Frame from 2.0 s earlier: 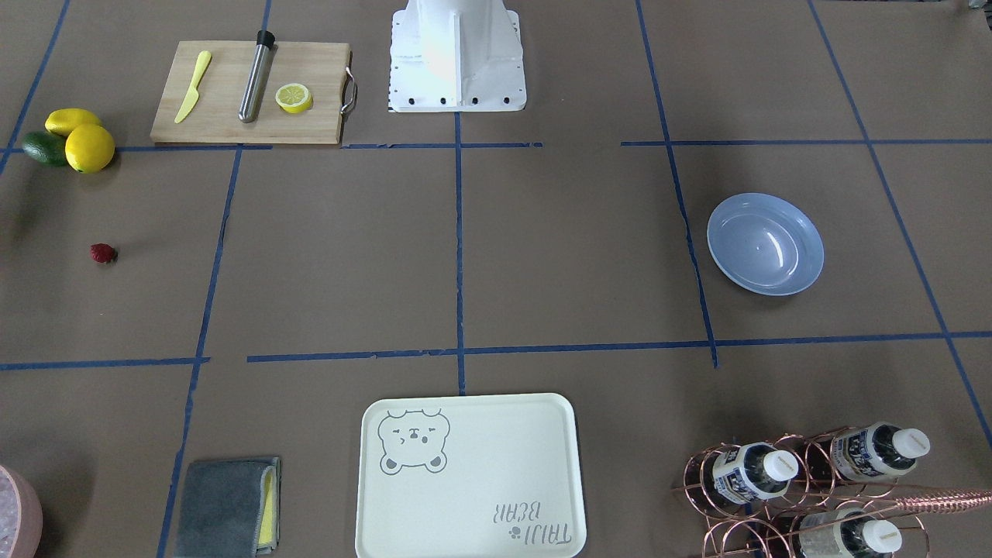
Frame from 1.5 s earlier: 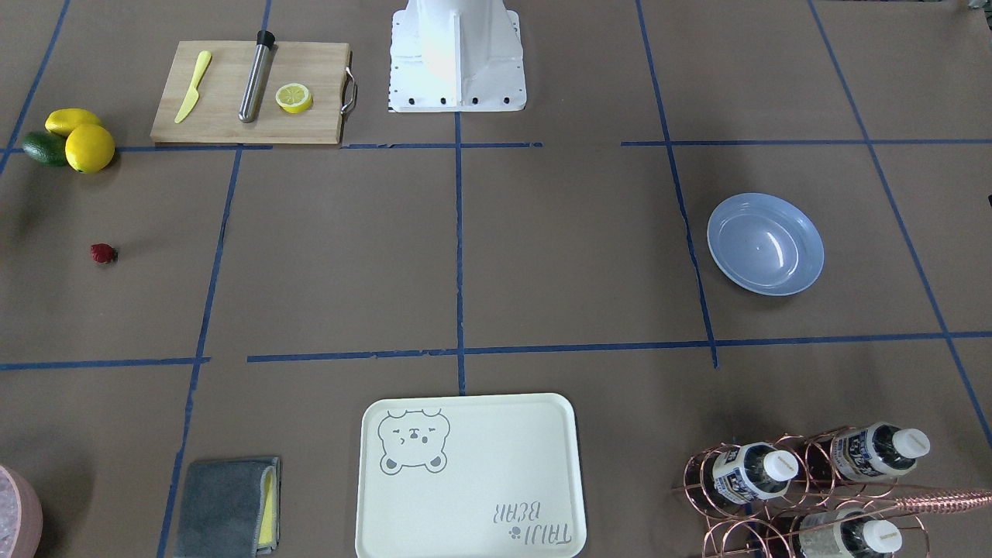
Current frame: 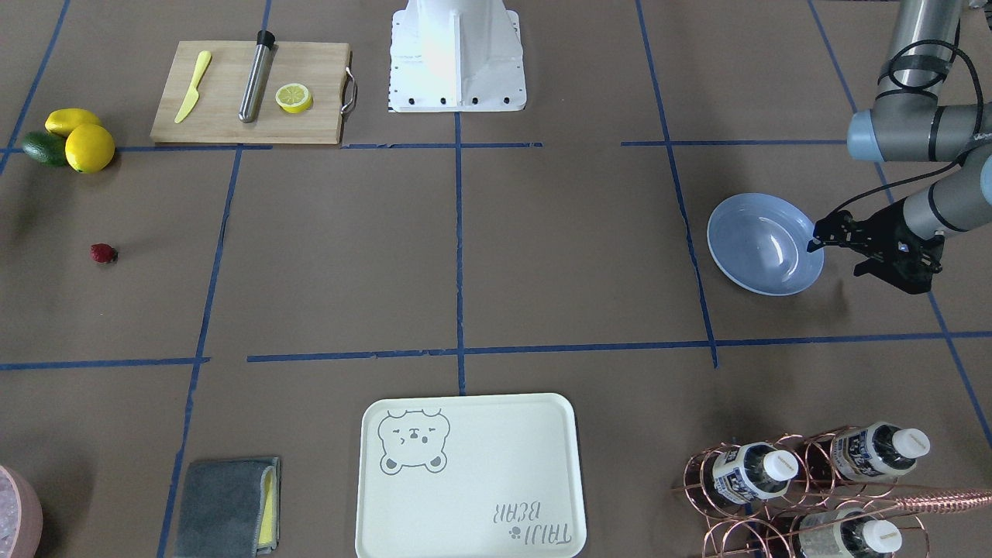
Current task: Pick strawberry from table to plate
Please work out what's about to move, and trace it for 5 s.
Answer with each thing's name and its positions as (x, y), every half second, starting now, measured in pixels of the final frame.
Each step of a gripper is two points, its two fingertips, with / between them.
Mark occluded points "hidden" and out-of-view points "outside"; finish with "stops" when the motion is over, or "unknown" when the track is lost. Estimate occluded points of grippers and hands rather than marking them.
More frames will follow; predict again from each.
blue plate: (766, 243) (766, 243) (766, 243) (729, 241) (690, 239) (616, 238) (521, 238) (454, 237) stops
robot's left gripper: (852, 271)/(809, 248) (846, 272)/(809, 252) (834, 273)/(797, 253) (808, 267)/(795, 260) (776, 254)/(774, 253) (609, 234)/(607, 234) (515, 229)/(513, 229) (509, 231)/(507, 231) (522, 228)/(494, 226) (523, 222)/(490, 219) (526, 222)/(491, 218)
robot's right gripper: outside outside outside outside outside outside outside outside (16, 209)/outside (90, 237)/(32, 244) (120, 244)/(67, 249)

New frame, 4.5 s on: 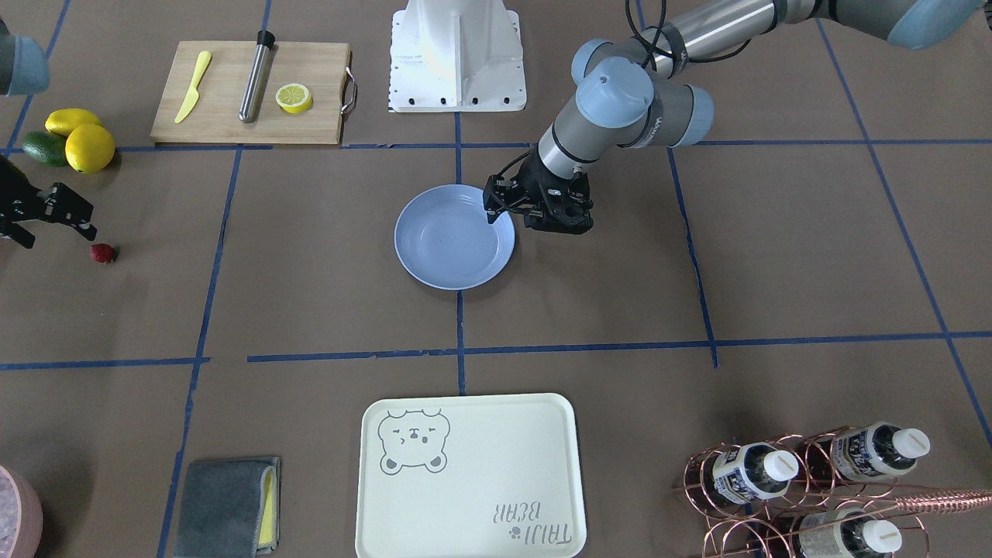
red strawberry: (104, 253) (104, 253) (104, 253) (133, 249) (211, 240) (289, 231) (355, 228) (409, 230) (456, 233) stops
robot's left gripper: (524, 222)/(490, 218) (526, 222)/(491, 218) (528, 223)/(494, 219) (531, 223)/(496, 219) (532, 224)/(498, 220) (580, 229)/(545, 223) (629, 240)/(593, 234) (667, 246)/(628, 240) stops
robot's right gripper: (91, 237)/(34, 244) (120, 244)/(68, 249) (122, 249)/(74, 252) (122, 255)/(83, 258) (120, 255)/(101, 257) (243, 246)/(225, 247) (421, 216)/(404, 215) (468, 233)/(450, 230) (465, 242)/(448, 239) (464, 244)/(447, 240) (475, 245)/(434, 237)

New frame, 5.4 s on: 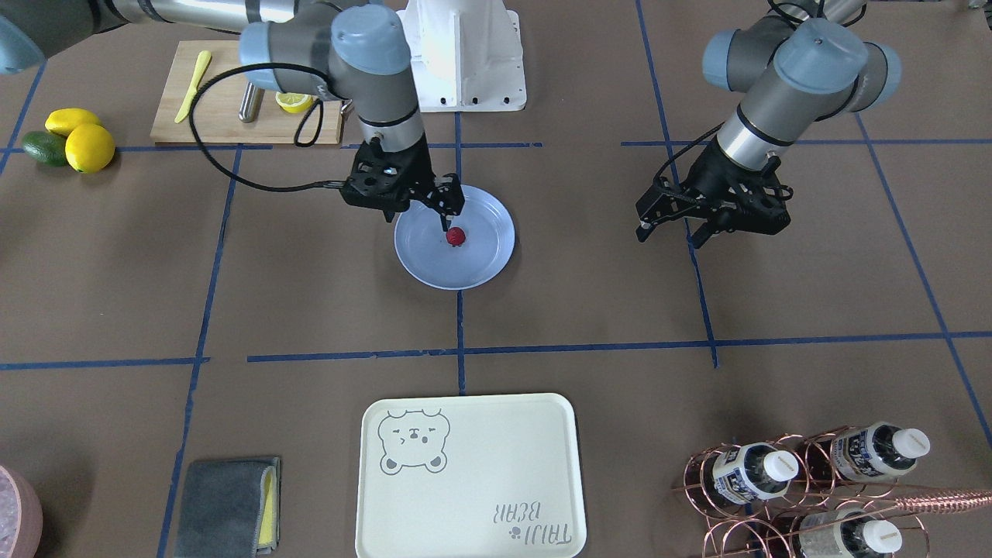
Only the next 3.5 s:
robot's left gripper: (693, 245)/(643, 238) (819, 236)/(762, 225) (967, 215)/(899, 200) outside/(965, 160) outside/(972, 151) outside/(977, 161) outside/(972, 160) outside/(984, 164)
robot's right gripper: (443, 231)/(391, 223) (272, 233)/(212, 231) (51, 240)/outside outside outside outside outside outside

